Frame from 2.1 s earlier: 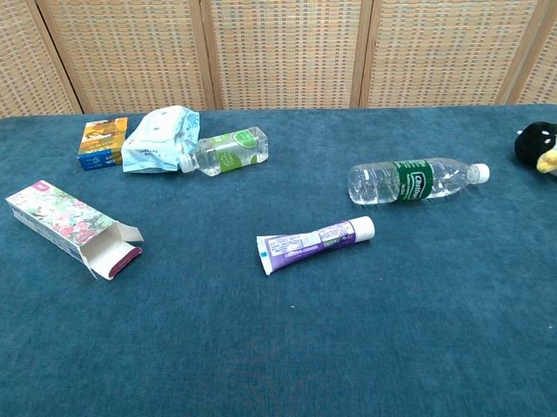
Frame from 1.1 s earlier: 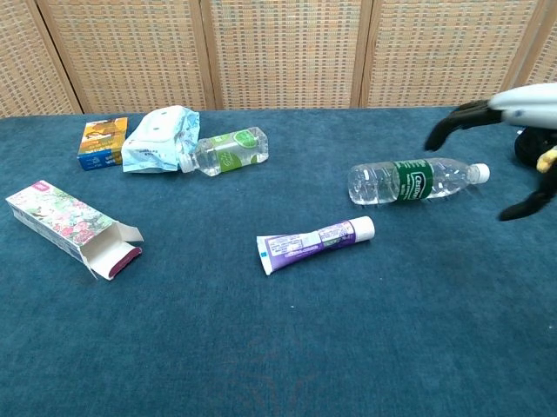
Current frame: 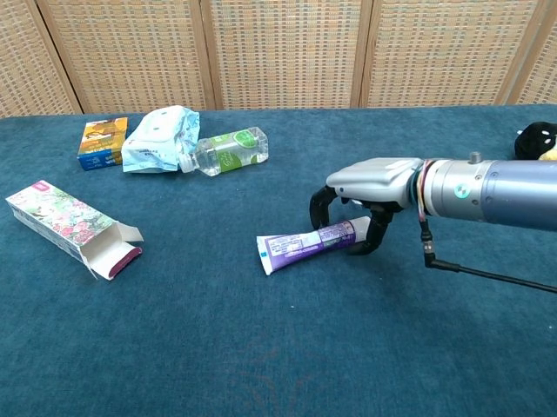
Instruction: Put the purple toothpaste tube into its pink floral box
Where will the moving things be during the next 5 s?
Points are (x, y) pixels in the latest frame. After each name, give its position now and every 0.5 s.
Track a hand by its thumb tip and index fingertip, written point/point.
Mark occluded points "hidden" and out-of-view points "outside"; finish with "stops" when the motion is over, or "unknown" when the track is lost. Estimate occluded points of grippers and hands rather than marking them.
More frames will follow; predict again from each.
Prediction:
purple toothpaste tube: (313, 243) (317, 245) (326, 234) (386, 196) (433, 179) (447, 172) (458, 163) (474, 130) (492, 75) (463, 54) (442, 54)
pink floral box: (71, 226) (71, 226) (71, 226) (71, 226) (71, 226) (71, 226) (82, 216) (138, 164) (226, 99) (261, 98) (292, 97)
left robot hand: outside outside outside outside (19, 189)/(95, 112) (31, 230)/(113, 168) (66, 235)/(134, 193) (123, 179)/(169, 143) (211, 113)/(257, 74) (247, 111)/(297, 74) (277, 111)/(332, 75)
right robot hand: (349, 252)/(317, 228) (345, 250)/(322, 230) (352, 231)/(336, 215) (409, 188)/(394, 171) (459, 171)/(443, 155) (472, 163)/(455, 147) (482, 155)/(466, 138) (503, 120)/(489, 103) (532, 59)/(517, 42) (506, 35)/(492, 14) (473, 42)/(462, 20)

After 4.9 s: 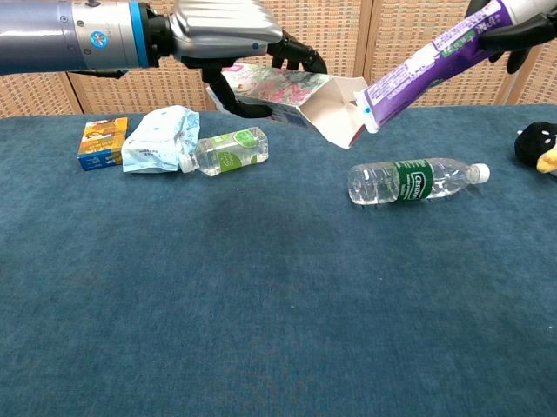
purple toothpaste tube: (446, 54) (425, 55) (426, 48) (437, 27) (445, 17) (453, 6) (450, 2) hidden hidden hidden hidden
pink floral box: (286, 98) (312, 94) (325, 90) (336, 86) (351, 84) (370, 84) (377, 81) (392, 77) (401, 76) (404, 62) (407, 58)
left robot hand: (272, 111)/(326, 76) (298, 109)/(358, 72) (316, 104)/(374, 62) (332, 99)/(384, 50) (352, 93)/(394, 38) (373, 84)/(400, 26) (383, 72)/(401, 16) (400, 65)/(412, 10) (409, 65)/(415, 15) (415, 46)/(407, 12) (421, 38)/(410, 5)
right robot hand: (480, 41)/(467, 19) (446, 45)/(439, 23) (456, 24)/(451, 3) outside outside outside outside outside outside outside outside

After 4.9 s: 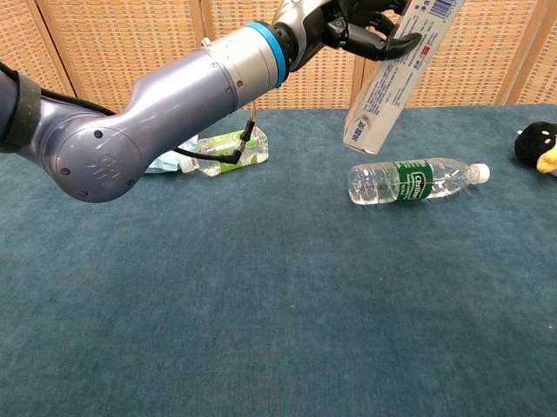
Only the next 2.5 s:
pink floral box: (406, 57) (408, 63) (396, 63) (296, 143) (248, 189) (259, 209)
left robot hand: (420, 37)/(409, 4) (424, 41)/(412, 10) (406, 49)/(399, 13) (298, 149)/(331, 107) (249, 196)/(287, 167) (205, 146)/(257, 94)

